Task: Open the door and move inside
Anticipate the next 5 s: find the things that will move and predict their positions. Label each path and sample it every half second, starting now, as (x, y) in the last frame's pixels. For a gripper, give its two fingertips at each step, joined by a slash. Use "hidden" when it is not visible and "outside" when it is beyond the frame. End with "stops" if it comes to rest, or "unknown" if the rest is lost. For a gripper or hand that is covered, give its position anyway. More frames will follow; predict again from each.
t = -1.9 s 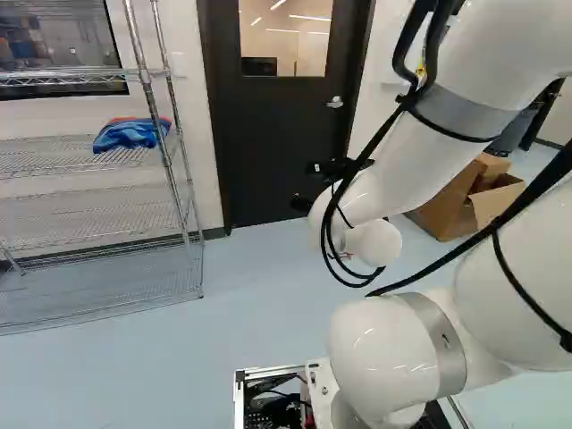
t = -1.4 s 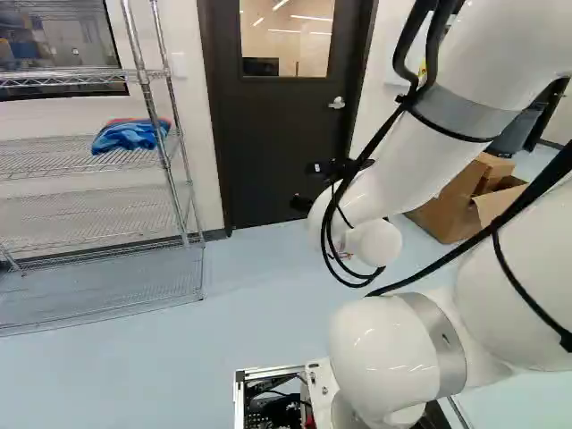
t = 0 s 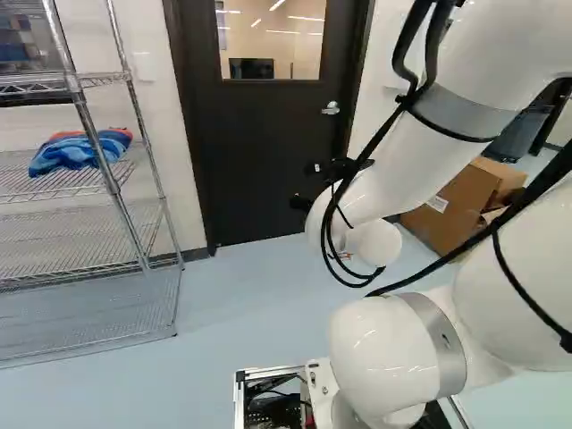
black door with window: (271, 115) (267, 120) (265, 124) (260, 129) (256, 135) (251, 139) (249, 142) stops
robot's right gripper: (296, 194)/(335, 193) (296, 194)/(335, 193) (296, 194)/(335, 193) (296, 194)/(335, 193) (296, 194)/(335, 193) (296, 194)/(335, 193) (296, 194)/(335, 193) (296, 194)/(335, 192) (299, 181)/(338, 180) (301, 168)/(340, 168) (302, 156)/(342, 156)

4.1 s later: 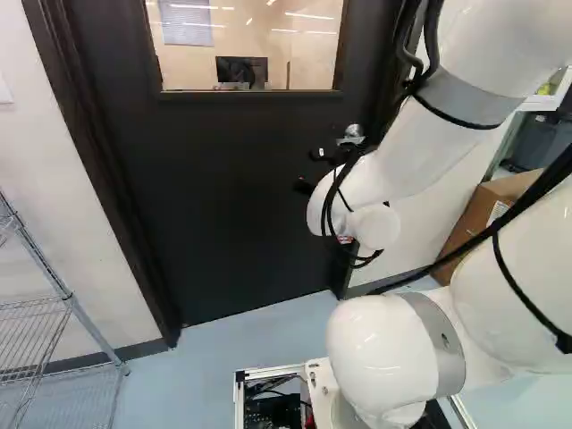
robot's right gripper: (300, 178)/(339, 177) (301, 166)/(340, 166) (302, 154)/(342, 154) (306, 141)/(345, 142) (305, 130)/(344, 129) (305, 126)/(344, 124) (306, 129)/(344, 128) (305, 139)/(342, 138) (305, 149)/(340, 148) (304, 159)/(339, 158) (305, 162)/(341, 161)

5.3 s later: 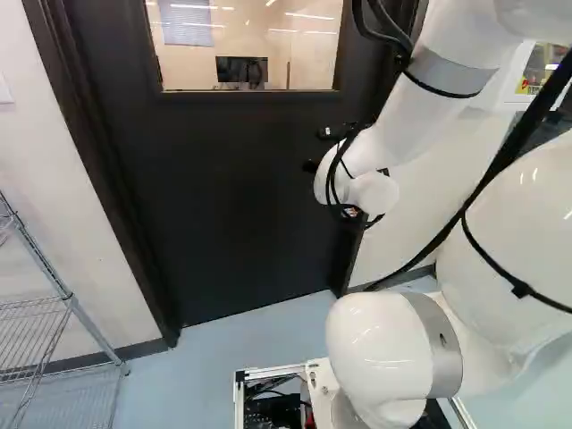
robot's right gripper: (309, 160)/(346, 159) (310, 150)/(348, 149) (311, 140)/(350, 139) (312, 134)/(351, 133) (314, 132)/(352, 131) (313, 131)/(349, 131) (311, 140)/(347, 140) (310, 150)/(345, 149) (310, 158)/(343, 158) (313, 157)/(347, 159) (321, 155)/(354, 161)

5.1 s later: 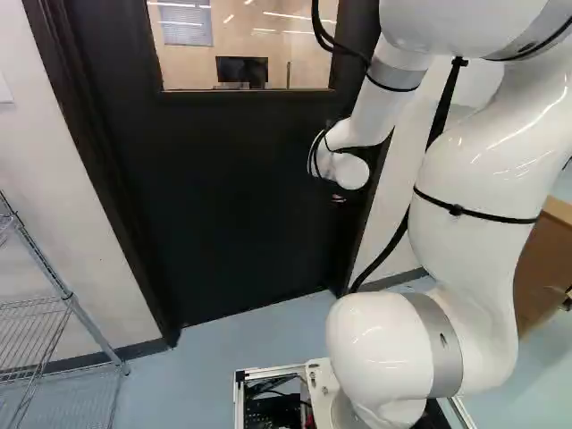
black door with window: (243, 143) (241, 142) (239, 141) (235, 139) (232, 139) (231, 138) (230, 137) (229, 137) (229, 137) (222, 135) (217, 134)
robot's right gripper: (322, 155)/(354, 162) (319, 152)/(351, 159) (317, 149)/(347, 156) (313, 146)/(342, 153) (308, 144)/(337, 150) (304, 141)/(331, 147) (300, 141)/(327, 146) (286, 148)/(315, 149) (266, 155)/(293, 151) (255, 153)/(282, 148) (247, 150)/(273, 145)

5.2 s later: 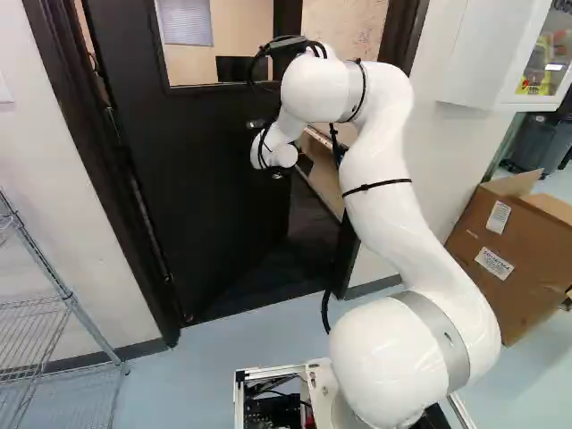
black door with window: (214, 134) (211, 133) (210, 133) (210, 133) (210, 133) (210, 133) (210, 133) (213, 133) (220, 133) (236, 133) (253, 134)
robot's right gripper: (244, 149)/(270, 144) (246, 152)/(273, 146) (252, 155)/(279, 150) (260, 158)/(288, 154) (268, 162)/(298, 159) (275, 166)/(307, 163) (281, 171)/(314, 168) stops

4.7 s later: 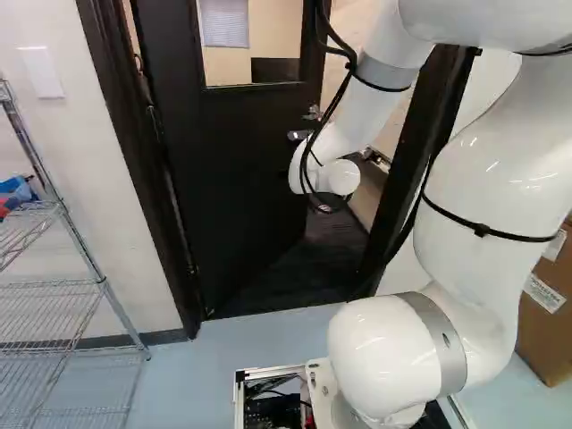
black door with window: (244, 133) (259, 134) (263, 138) (266, 143) (268, 146) (269, 148) (269, 148) (265, 147) (253, 146) (243, 144) (234, 142)
robot's right gripper: (282, 172)/(315, 169) (282, 172)/(315, 169) (282, 172)/(315, 169) (282, 172)/(315, 169) (282, 172)/(315, 169) (283, 171)/(316, 169) (287, 167)/(320, 169) (286, 161)/(317, 166) (276, 158)/(307, 163) (266, 155)/(296, 160) (256, 154)/(286, 157)

